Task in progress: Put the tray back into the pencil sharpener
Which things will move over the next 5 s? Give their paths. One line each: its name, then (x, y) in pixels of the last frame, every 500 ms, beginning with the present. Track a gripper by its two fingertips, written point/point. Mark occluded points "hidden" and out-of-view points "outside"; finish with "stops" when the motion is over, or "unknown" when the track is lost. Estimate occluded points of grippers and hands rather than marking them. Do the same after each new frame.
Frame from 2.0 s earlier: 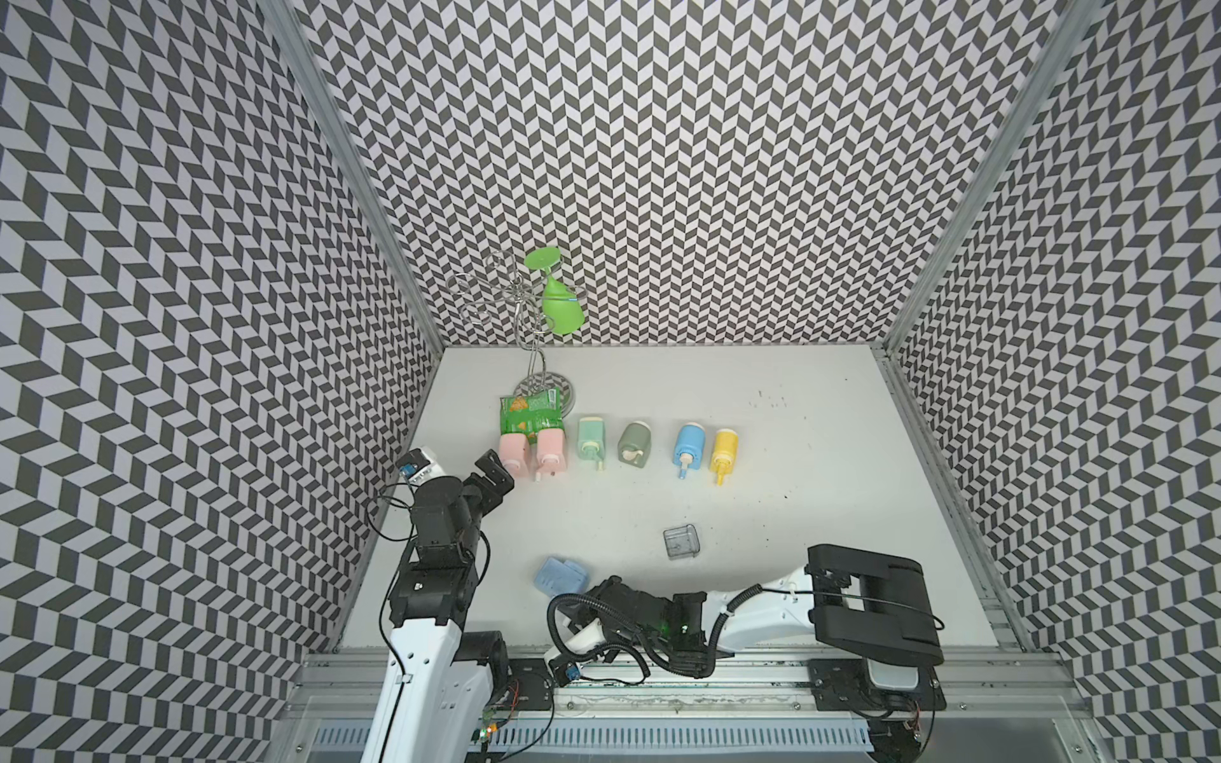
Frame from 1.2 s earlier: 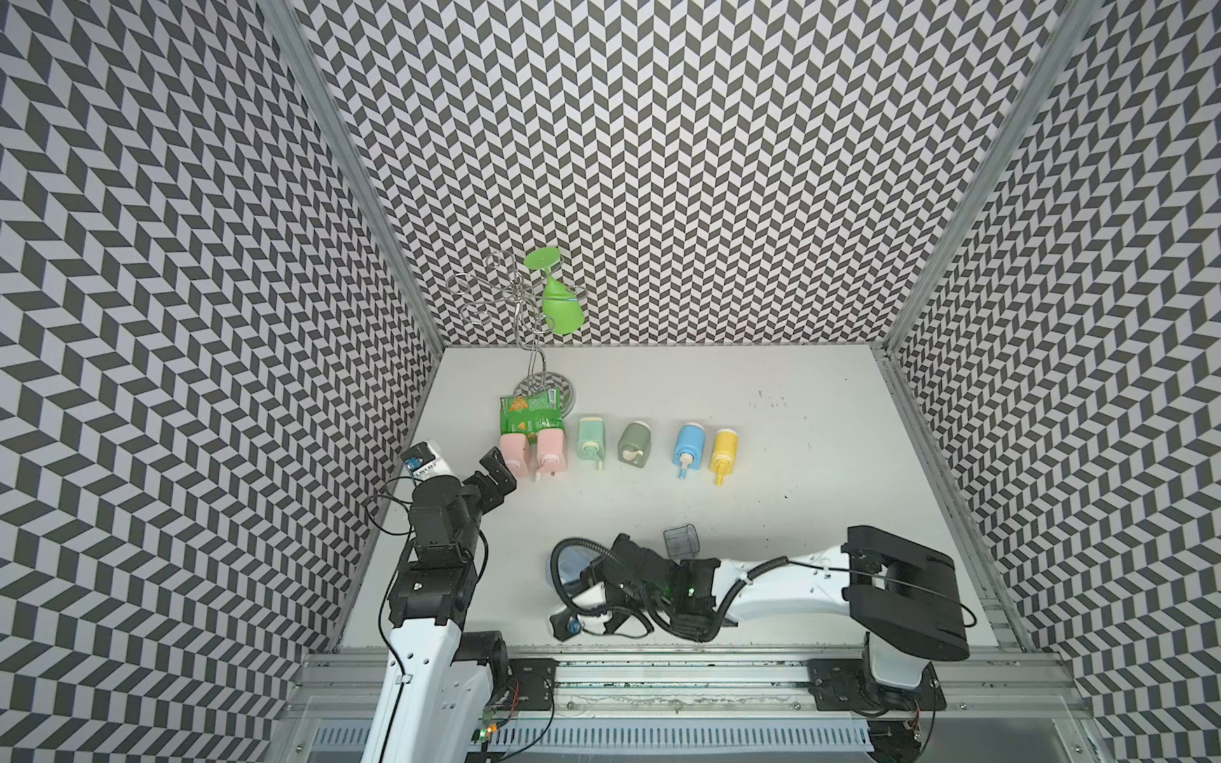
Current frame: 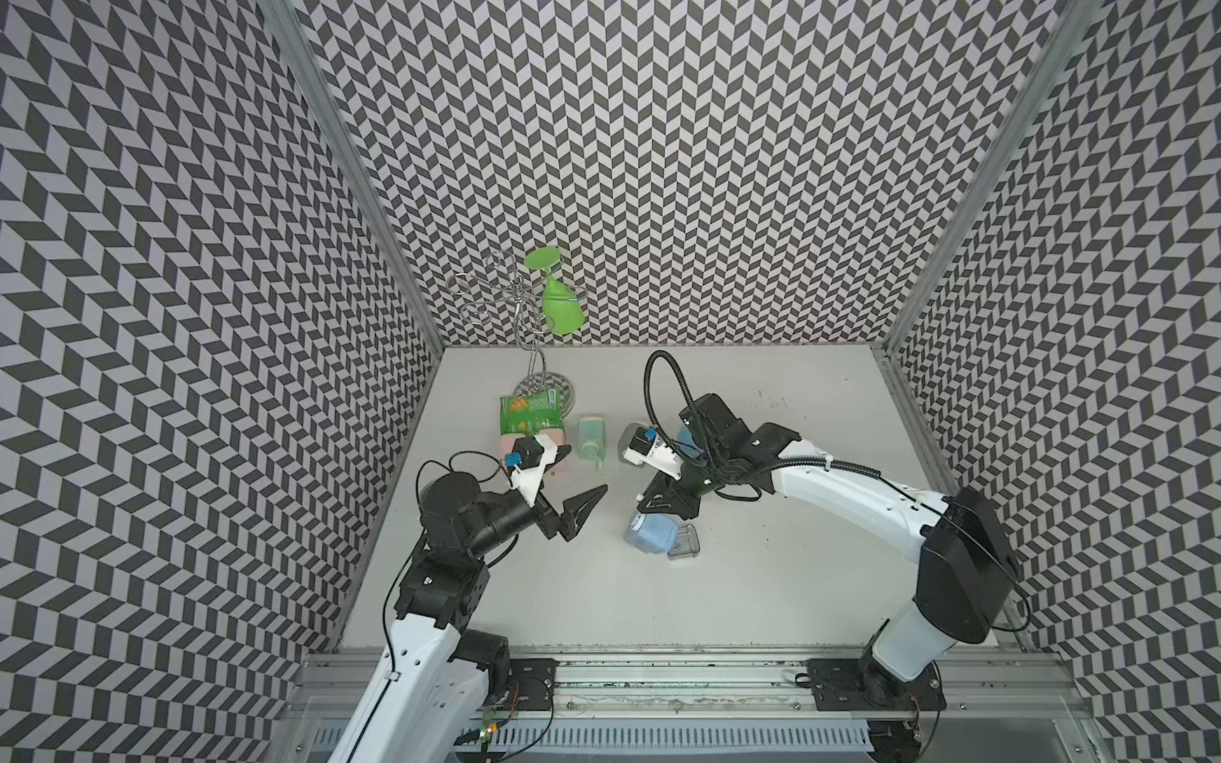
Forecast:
light blue pencil sharpener: (653, 532) (656, 563) (647, 568) (652, 574) (652, 576) (651, 576) (651, 576) (651, 576) (647, 571) (631, 547) (627, 542)
left gripper: (609, 485)/(570, 446) (607, 502)/(567, 452) (593, 491)/(547, 444) (593, 491)/(546, 443) (595, 494)/(549, 443) (595, 490)/(549, 443) (585, 477)/(538, 445) (571, 463)/(522, 448) (567, 460)/(516, 446) (549, 463)/(496, 453) (548, 460)/(494, 451)
right gripper: (637, 509)/(656, 515) (637, 542)/(651, 544) (627, 549)/(640, 548) (631, 554)/(643, 553) (629, 559)/(645, 556) (640, 545)/(669, 556) (644, 562)/(670, 558) (643, 593)/(661, 562) (639, 590)/(657, 556) (630, 566)/(638, 532) (628, 556)/(636, 525)

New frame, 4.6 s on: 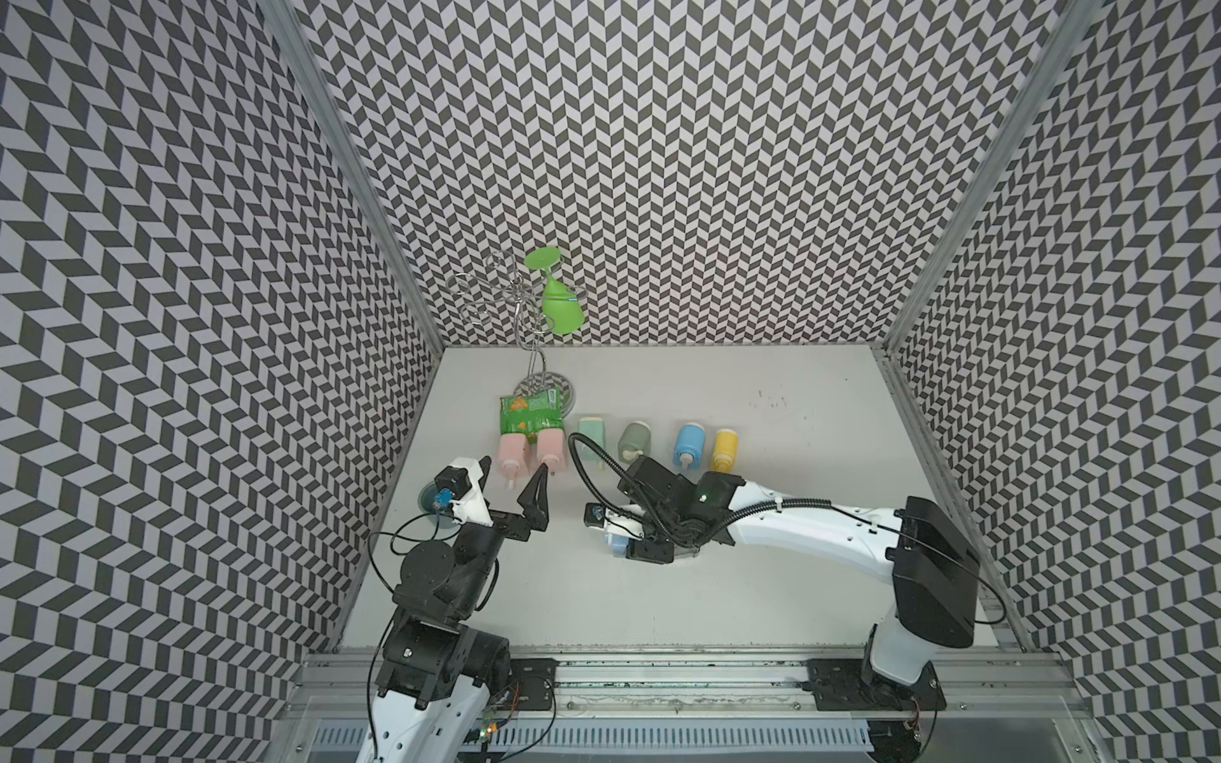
left gripper: (544, 464)/(490, 454) (550, 459)/(496, 450) (556, 454)/(501, 446) (593, 472)/(558, 440) (629, 547)/(617, 507) (635, 569)/(628, 528) (637, 567)/(630, 528) (638, 563)/(633, 528) (642, 559)/(638, 527) (651, 556)/(645, 525) (654, 554)/(648, 523)
right gripper: (628, 557)/(635, 525) (628, 555)/(636, 525) (629, 554)/(637, 525) (668, 516)/(693, 482) (702, 493)/(724, 518) (705, 505)/(722, 539) (698, 518)/(714, 546) (690, 529)/(704, 552) (683, 536)/(697, 555) stops

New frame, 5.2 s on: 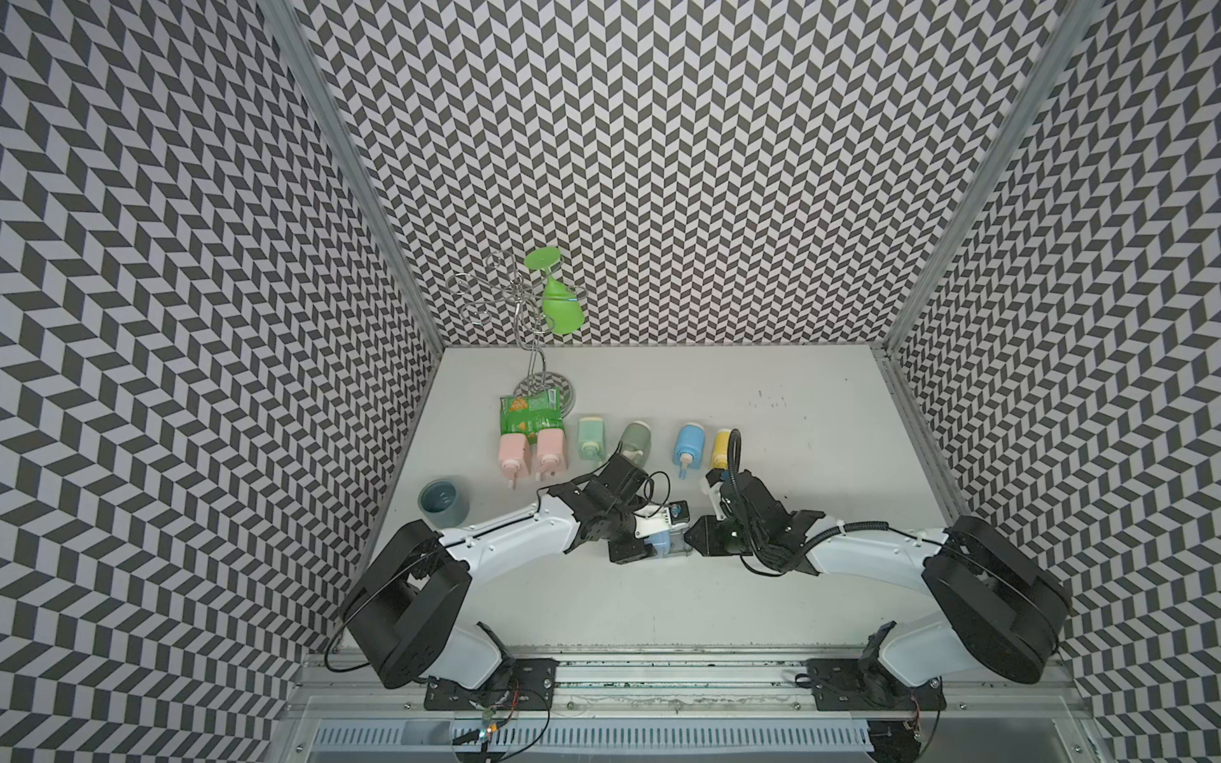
light blue pencil sharpener: (653, 540) (654, 540) (658, 540) (658, 540) (658, 540) (659, 539) (660, 537) (660, 532) (658, 514) stops
left gripper: (654, 553)/(649, 523) (656, 553)/(651, 523) (660, 553)/(653, 523) (660, 553)/(653, 523) (660, 553)/(653, 523) (661, 552)/(654, 522) (662, 550)/(654, 520) (664, 545)/(654, 516) (670, 525)/(651, 502) (664, 511)/(638, 499) (673, 513)/(642, 504)
right gripper: (683, 534)/(694, 553) (685, 534)/(696, 553) (681, 536)/(693, 553) (693, 515)/(704, 538) (682, 541)/(693, 556) (680, 542)/(691, 556) (687, 529)/(699, 546) (701, 516)/(714, 536) (728, 497)/(741, 522) (734, 496)/(747, 521) (741, 494)/(754, 520)

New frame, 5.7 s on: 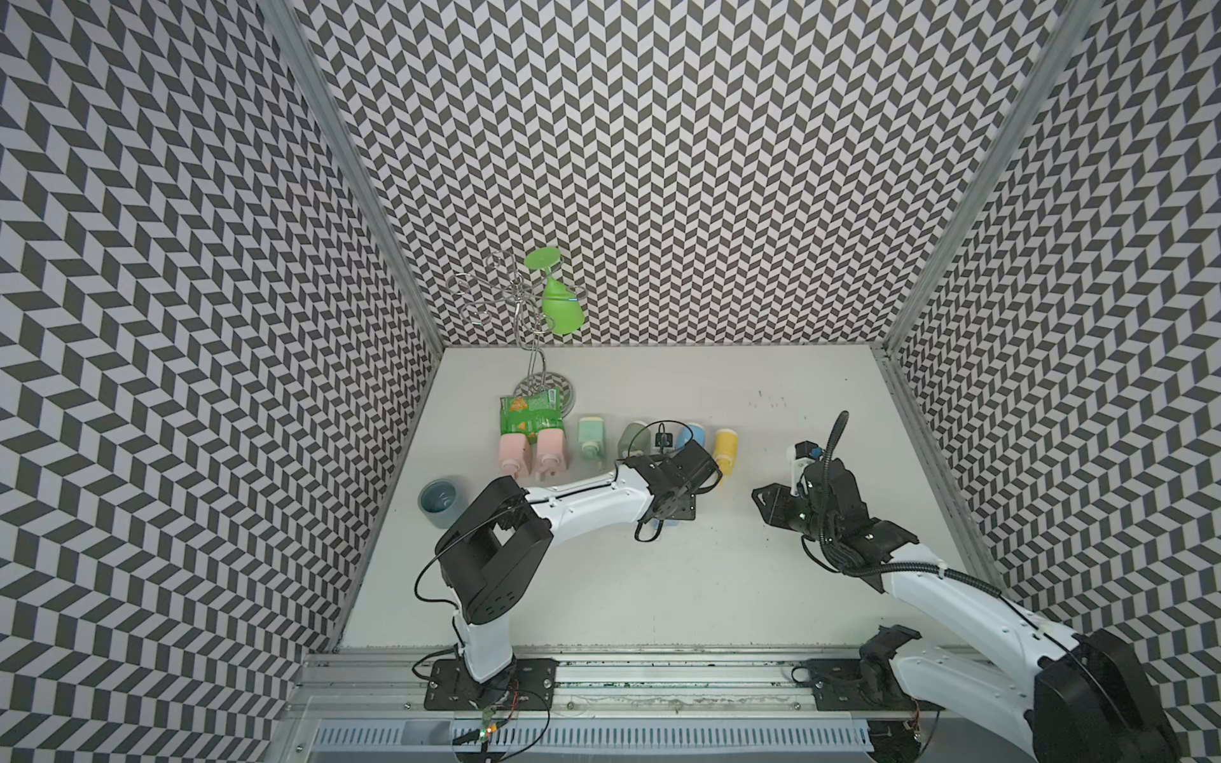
light blue pencil sharpener: (666, 507) (666, 507) (666, 502) hidden hidden hidden (757, 454) stops
left gripper: (685, 515)/(649, 511) (679, 498)/(652, 489) (584, 468)/(568, 439) (567, 469)/(550, 440) (559, 471)/(542, 441) (549, 471)/(534, 443) (547, 469)/(532, 441) (536, 435)/(507, 450) (533, 443)/(487, 443) stops
right gripper: (752, 492)/(763, 519) (709, 489)/(723, 520) (641, 504)/(650, 537) (667, 495)/(673, 533) (704, 486)/(712, 528) (757, 441)/(756, 481) (746, 431)/(742, 469) (754, 429)/(748, 464) (801, 439)/(830, 457) (819, 440)/(863, 450) (818, 436)/(864, 443)

